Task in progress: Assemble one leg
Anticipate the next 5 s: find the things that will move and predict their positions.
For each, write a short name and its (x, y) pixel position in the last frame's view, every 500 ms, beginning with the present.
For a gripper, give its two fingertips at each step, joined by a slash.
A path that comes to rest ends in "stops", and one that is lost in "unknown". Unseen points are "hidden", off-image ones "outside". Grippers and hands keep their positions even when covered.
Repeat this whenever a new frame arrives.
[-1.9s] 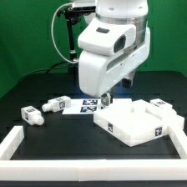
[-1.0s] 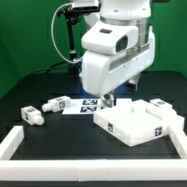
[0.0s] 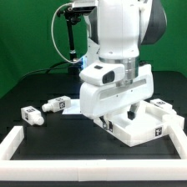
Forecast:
white square tabletop: (138, 122) (138, 122) (138, 122) (138, 122) (138, 122) (130, 118) (117, 111) (130, 127) (138, 138) (138, 140) (139, 141)
gripper: (109, 127)/(128, 119) (102, 134)/(122, 125) (98, 134)/(120, 126) (105, 132)/(114, 128) (109, 130)/(110, 130) (96, 123)/(98, 123) (83, 119)/(85, 118) (88, 126)/(90, 126) (99, 143)/(101, 142) (98, 143)/(100, 143) (100, 147)/(102, 147)

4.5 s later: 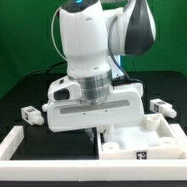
gripper: (98, 143)/(100, 143) (100, 147)/(102, 147) (96, 147)/(106, 146) (94, 124)/(121, 119) (93, 125)/(122, 119) (126, 107)/(149, 101) (122, 108)/(145, 102) (145, 101)/(165, 96) (144, 102)/(164, 96) (118, 102)/(135, 95) (118, 102)/(134, 95)

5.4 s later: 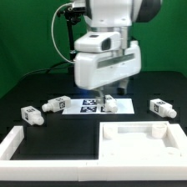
white table leg with tags: (32, 116) (32, 116) (32, 116) (32, 116) (32, 116) (35, 115) (49, 111) (62, 107) (69, 106) (70, 109) (72, 110)
gripper: (101, 103)/(117, 96) (73, 104)/(92, 97) (45, 105)/(66, 97) (26, 111)/(47, 102) (21, 123)/(43, 114) (23, 124)/(42, 117) (34, 121)/(43, 117) (71, 111)/(79, 107) (81, 111)/(86, 107) (76, 111)/(78, 106) (86, 112)/(82, 107)

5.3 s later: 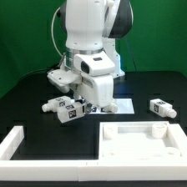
white table leg with tags: (73, 112) (72, 114) (72, 116) (72, 118) stops
gripper: (85, 112)/(79, 107) (83, 111)/(74, 108) (82, 113)/(72, 110) (82, 115)/(72, 112) (83, 110)/(64, 100) (76, 106)/(70, 92) (71, 105)/(74, 93) (63, 102)/(84, 95) (62, 100)/(87, 97) (55, 106)/(81, 108) (57, 105)/(81, 108)

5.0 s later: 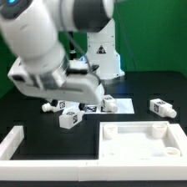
white table leg with tags: (72, 118) (72, 118) (72, 118) (74, 116) (83, 107) (96, 93) (119, 88) (133, 92) (142, 100) (153, 110) (165, 119)
gripper: (57, 105)/(81, 108) (52, 109)/(75, 112) (56, 117)/(76, 121) (64, 118)/(78, 121) (78, 99)/(89, 100) (87, 92)/(99, 92) (122, 89)/(136, 88) (123, 92)/(138, 90) (150, 98)/(165, 97) (149, 101)/(165, 100) (161, 116)/(176, 114)

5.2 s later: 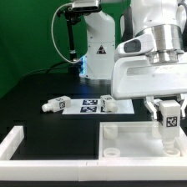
white table leg with tags: (169, 123) (172, 130) (173, 134) (174, 135) (174, 135) (174, 135) (174, 135) (173, 135) (173, 136) stops
gripper: (162, 120)/(177, 119) (165, 128)/(180, 127) (167, 132)/(182, 131) (163, 133)/outside (159, 129)/outside (155, 131)/outside (159, 130)/outside (166, 129)/(182, 131) (165, 128)/(176, 134) (165, 127)/(175, 135) (162, 125)/outside

